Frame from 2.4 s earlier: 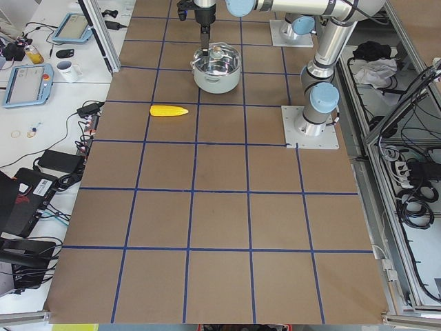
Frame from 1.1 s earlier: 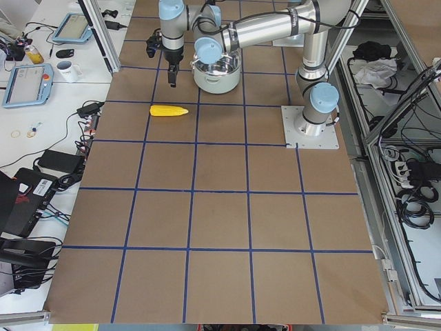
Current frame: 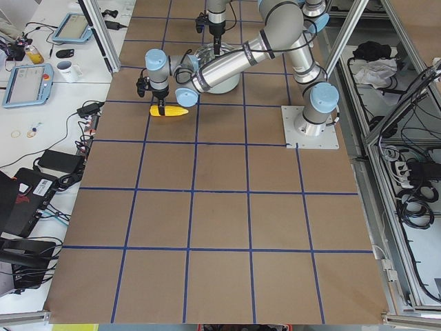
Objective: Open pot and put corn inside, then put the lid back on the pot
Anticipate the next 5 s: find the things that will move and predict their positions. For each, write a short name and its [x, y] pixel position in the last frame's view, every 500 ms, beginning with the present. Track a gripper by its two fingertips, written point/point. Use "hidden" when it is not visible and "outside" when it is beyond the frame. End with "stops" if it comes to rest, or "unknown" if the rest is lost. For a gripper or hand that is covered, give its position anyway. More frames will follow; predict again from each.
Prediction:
yellow corn cob: [168, 110] [168, 112] [167, 113] [166, 109] [171, 89] [180, 59] [192, 55] [204, 53] [216, 52] [217, 64] [217, 65]
robot's left gripper: [163, 115]/[163, 100] [167, 121]/[165, 106] [167, 120]/[166, 113] [165, 115]/[165, 109] [169, 99]/[168, 97] [177, 68]/[177, 67] [198, 55]/[198, 54] [212, 62]/[211, 61] [215, 62]/[214, 59] [216, 63]/[215, 52] [212, 64]/[211, 53]
robot's right gripper: [216, 58]/[217, 48] [214, 56]/[216, 48] [215, 56]/[216, 49] [214, 52]/[215, 47] [215, 23]/[216, 18] outside outside stops

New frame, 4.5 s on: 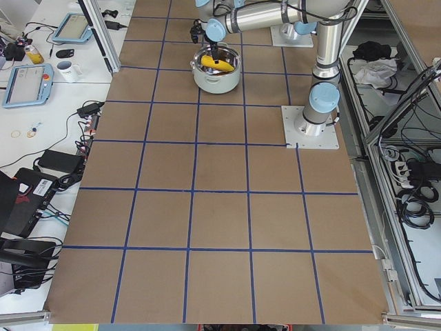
robot's left gripper: [216, 63]/[215, 52] [212, 64]/[211, 53] [197, 65]/[198, 53] [188, 60]/[189, 47] [189, 55]/[190, 43] [190, 53]/[191, 40] stops
robot's right gripper: outside outside outside [219, 4]/outside [217, 40]/[219, 34] [217, 50]/[218, 44] [216, 53]/[218, 47] stops

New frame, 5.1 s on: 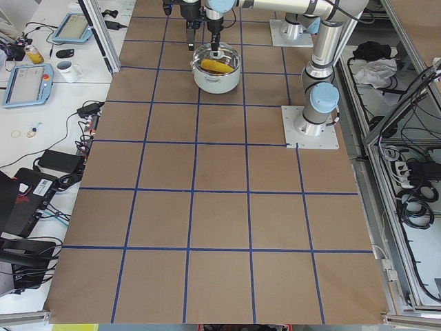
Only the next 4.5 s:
robot's right gripper: [215, 55]/[216, 49] [216, 55]/[217, 50] [216, 56]/[217, 50] [216, 56]/[217, 49] [214, 52]/[216, 42] [212, 9]/outside outside stops

